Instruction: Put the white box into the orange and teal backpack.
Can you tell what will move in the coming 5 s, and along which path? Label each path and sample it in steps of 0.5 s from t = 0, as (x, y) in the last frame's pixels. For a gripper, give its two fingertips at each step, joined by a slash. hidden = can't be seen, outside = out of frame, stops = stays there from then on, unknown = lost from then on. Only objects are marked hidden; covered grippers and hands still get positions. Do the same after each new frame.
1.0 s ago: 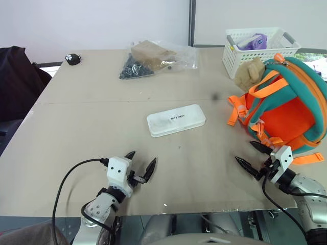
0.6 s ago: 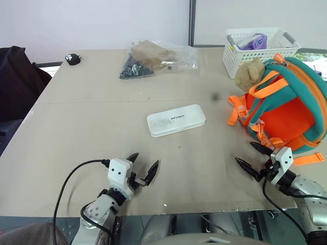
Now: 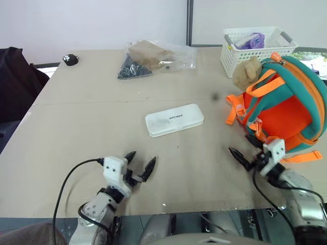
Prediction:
white flat box: (175, 120) (176, 120) (172, 120) (173, 119) (175, 119) (163, 119) (165, 121) (151, 103) (147, 103) (141, 100) (135, 96)
orange and teal backpack: (285, 105) (286, 103) (277, 102) (278, 102) (278, 102) (278, 102) (279, 102) (276, 98) (272, 91) (257, 93) (231, 99)
tan plush bear keychain: (247, 73) (253, 65) (244, 65) (245, 65) (246, 66) (245, 67) (246, 67) (244, 63) (248, 54) (230, 66) (199, 90)
left gripper: (136, 151)/(156, 157) (130, 119)/(129, 124) (150, 125)/(145, 129) (156, 116)/(152, 129) (157, 117)/(153, 129) (159, 119)/(154, 130) (160, 124)/(156, 130) (148, 111)/(145, 116) (145, 110)/(142, 115) (140, 108)/(137, 114) (135, 105)/(132, 111)
right gripper: (228, 148)/(245, 135) (209, 109)/(228, 106) (205, 112)/(217, 108) (188, 108)/(195, 107) (210, 106)/(217, 100) (191, 112)/(197, 112) (198, 120)/(205, 115) (238, 117)/(269, 112) (231, 89)/(257, 89) (223, 95)/(244, 94) (207, 114)/(223, 110)

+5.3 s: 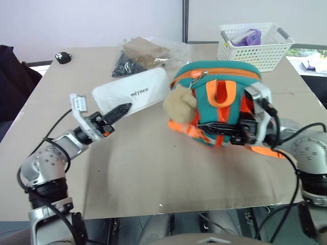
white flat box: (132, 93) (132, 84) (144, 90) hidden hidden hidden hidden hidden hidden hidden hidden
orange and teal backpack: (216, 102) (216, 98) (218, 96) (220, 95) (216, 95) (215, 95) (216, 96) (208, 97) (204, 97) (203, 96) (206, 97)
tan plush bear keychain: (180, 105) (183, 99) (183, 96) (185, 90) (186, 91) (182, 94) (180, 95) (159, 84) (143, 98) (150, 118) (152, 120)
left gripper: (132, 104)/(129, 109) (131, 100)/(128, 104) (140, 105)/(136, 105) (182, 96)/(178, 92) (182, 75)/(177, 65) (181, 82)/(168, 67) (189, 92)/(178, 83) (166, 78)/(160, 78) (149, 94)/(144, 95) (156, 117)/(149, 112) (146, 151)/(135, 138)
right gripper: (198, 126)/(211, 119) (199, 116)/(211, 113) (199, 113)/(210, 111) (198, 111)/(209, 109) (197, 111)/(208, 110) (196, 112)/(207, 110) (194, 111)/(205, 110) (191, 110)/(202, 108) (190, 108)/(201, 107) (189, 108)/(201, 107) (218, 142)/(229, 130)

